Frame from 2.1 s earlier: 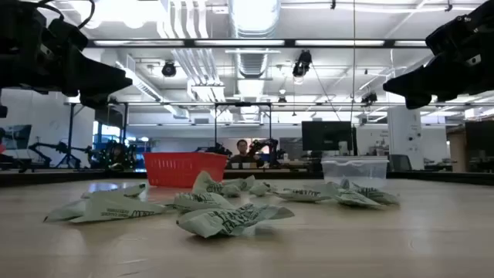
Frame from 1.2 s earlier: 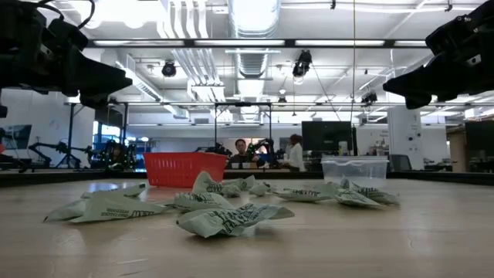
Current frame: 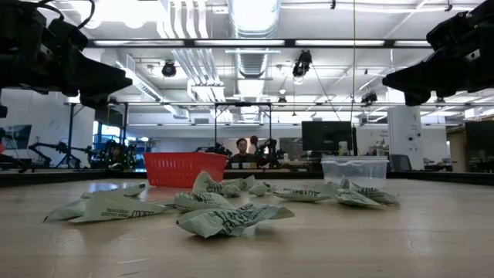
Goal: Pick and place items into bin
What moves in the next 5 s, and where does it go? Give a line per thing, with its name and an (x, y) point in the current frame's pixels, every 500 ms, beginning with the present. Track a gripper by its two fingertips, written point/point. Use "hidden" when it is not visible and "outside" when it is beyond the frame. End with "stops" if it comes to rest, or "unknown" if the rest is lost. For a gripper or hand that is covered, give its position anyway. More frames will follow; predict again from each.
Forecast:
robot's left gripper: (130, 91)/(125, 86) (130, 91)/(125, 86) (130, 91)/(125, 86) (133, 62)/(128, 54) (136, 61)/(129, 51) (176, 48)/(170, 39) (179, 92)/(176, 88) (135, 146)/(132, 147) (128, 156)/(124, 158) (125, 172)/(120, 176) (111, 196)/(108, 201)
robot's right gripper: (385, 81)/(383, 83) (383, 48)/(381, 51) (383, 49)/(381, 51) (382, 81)/(380, 84) (379, 77)/(376, 80) (379, 77)/(376, 80) (379, 77)/(376, 80) (378, 77)/(376, 80) (378, 74)/(375, 77) (377, 68)/(374, 71) (377, 68)/(374, 70)

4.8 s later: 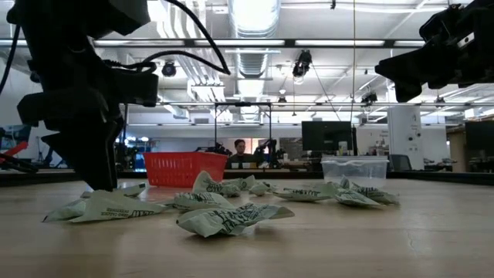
crumpled printed paper: (116, 192) (116, 192) (144, 155) (178, 113) (183, 134) hidden hidden hidden hidden hidden hidden
robot's left gripper: (113, 190)/(109, 196) (110, 201)/(108, 203) (130, 176)/(129, 176) (177, 114)/(177, 115) (182, 135)/(182, 135) (186, 139)/(185, 145) (191, 113)/(190, 117) (180, 103)/(175, 107) (178, 86)/(174, 87) (173, 92)/(169, 94) (172, 92)/(168, 94)
robot's right gripper: (377, 68)/(374, 71) (377, 67)/(374, 70) (377, 67)/(374, 70) (377, 67)/(374, 70) (377, 68)/(374, 71) (377, 69)/(374, 72) (398, 64)/(392, 68) (412, 60)/(405, 65) (403, 127)/(397, 129) (394, 172)/(389, 172) (390, 186)/(381, 182)

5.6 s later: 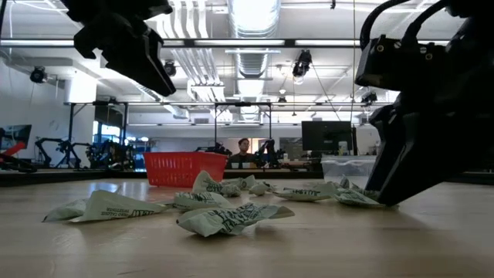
crumpled printed paper: (374, 196) (375, 190) (373, 176) (367, 151) (360, 125) (357, 145) (353, 165) (353, 169) stops
robot's left gripper: (173, 91)/(169, 93) (173, 91)/(169, 94) (174, 91)/(170, 93) (176, 89)/(173, 91) (177, 88)/(174, 90) (175, 91)/(172, 93) (175, 92)/(171, 94) (170, 96)/(165, 94) (187, 121)/(180, 120) (197, 161)/(196, 167) (203, 169)/(203, 174)
robot's right gripper: (380, 206)/(369, 197) (376, 204)/(375, 203) (375, 153)/(375, 153) (368, 97)/(368, 97) (359, 132)/(359, 132) (351, 142)/(351, 141) (350, 145)/(350, 140) (348, 137)/(344, 132) stops

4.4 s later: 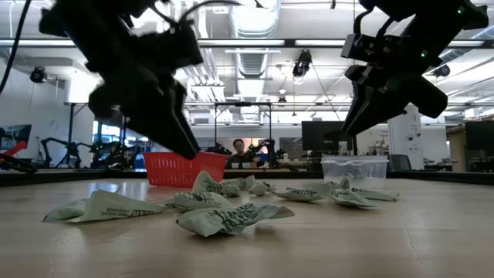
crumpled printed paper: (209, 185) (209, 185) (209, 185) (209, 182) (208, 161) (199, 120) (189, 130) (189, 135) hidden hidden hidden
robot's left gripper: (197, 154)/(194, 159) (201, 169)/(201, 174) (204, 181)/(204, 187) (203, 185)/(203, 187) (204, 169)/(204, 170) (193, 108)/(193, 108) (182, 130)/(182, 130) (183, 132)/(183, 132) (183, 130)/(183, 134) (183, 121)/(184, 127) (182, 119)/(183, 125)
robot's right gripper: (348, 134)/(345, 131) (348, 134)/(344, 131) (347, 134)/(345, 131) (347, 133)/(345, 131) (347, 133)/(345, 131) (347, 133)/(345, 131) (347, 133)/(345, 131) (347, 133)/(345, 131) (347, 133)/(345, 131) (354, 122)/(350, 123) (356, 130)/(347, 130)

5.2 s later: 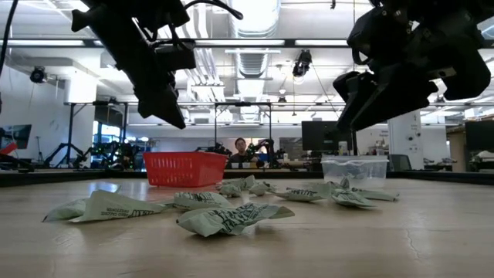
crumpled printed paper: (342, 187) (342, 187) (342, 187) (340, 188) (337, 188) (335, 188) (334, 188) (332, 182) (337, 135) (344, 132) (351, 140)
robot's right gripper: (352, 130)/(340, 130) (346, 171)/(333, 167) (340, 172)/(329, 169) (343, 195)/(332, 191) (335, 181)/(326, 179) (333, 186)/(325, 183) (329, 192)/(324, 189) (323, 183)/(323, 183) (325, 134)/(325, 134) (341, 118)/(341, 118) (343, 139)/(343, 139)

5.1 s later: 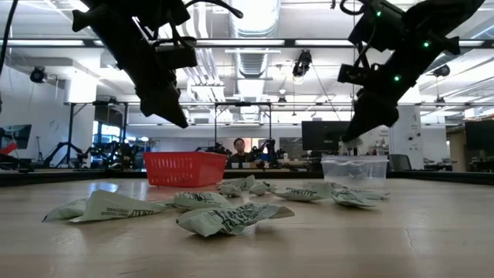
crumpled printed paper: (352, 142) (352, 155) (351, 165) stops
crumpled printed paper: (75, 210) (75, 210) (75, 210) (75, 210) (75, 210) (72, 210) (67, 209) (62, 211) (59, 212) stops
robot's left gripper: (184, 119)/(185, 124) (185, 125)/(185, 130) (226, 95)/(222, 93) (159, 102)/(146, 100) (125, 152)/(110, 149) (125, 158)/(109, 155) (122, 197)/(103, 196) (123, 196)/(104, 194) (96, 170)/(65, 169) (123, 169)/(96, 171) (125, 203)/(96, 209)
robot's right gripper: (344, 142)/(344, 142) (337, 135)/(336, 134) (336, 131)/(334, 129) (338, 130)/(335, 129) (324, 104)/(321, 104) (313, 57)/(309, 60) (311, 39)/(306, 42) (311, 40)/(306, 42) (316, 34)/(311, 37) (324, 25)/(319, 28) (325, 26)/(319, 28)

